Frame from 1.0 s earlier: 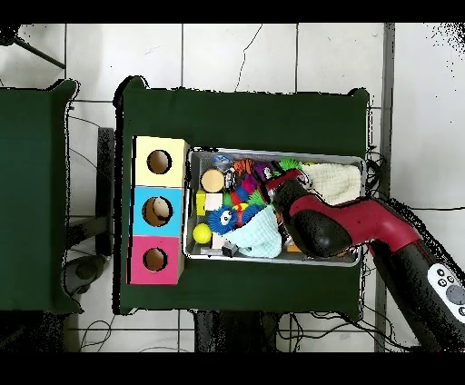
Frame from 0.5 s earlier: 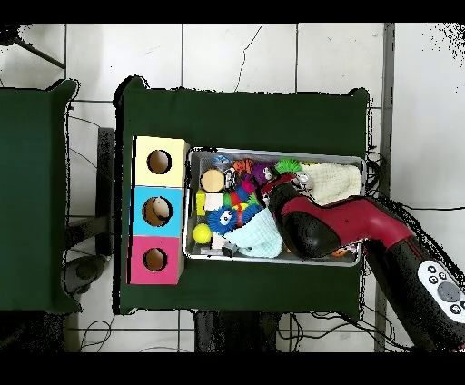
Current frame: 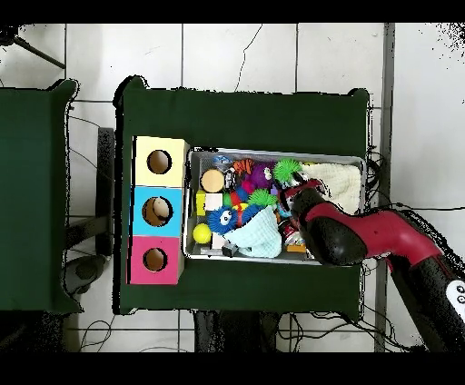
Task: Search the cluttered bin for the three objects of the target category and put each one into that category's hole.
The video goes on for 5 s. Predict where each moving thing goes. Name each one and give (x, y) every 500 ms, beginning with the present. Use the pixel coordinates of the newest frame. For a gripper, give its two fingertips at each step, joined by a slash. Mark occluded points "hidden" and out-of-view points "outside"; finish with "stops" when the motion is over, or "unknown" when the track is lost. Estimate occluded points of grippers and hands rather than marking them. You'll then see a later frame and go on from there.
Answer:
gripper: (284, 179)/(298, 173) (293, 185)/(307, 179) (289, 188)/(303, 183) (280, 182)/(294, 177) (280, 178)/(294, 173) (282, 183)/(296, 178) (287, 196)/(301, 191) (288, 207)/(301, 202) (282, 207)/(295, 203) (276, 208)/(289, 204) (279, 209)/(292, 205)

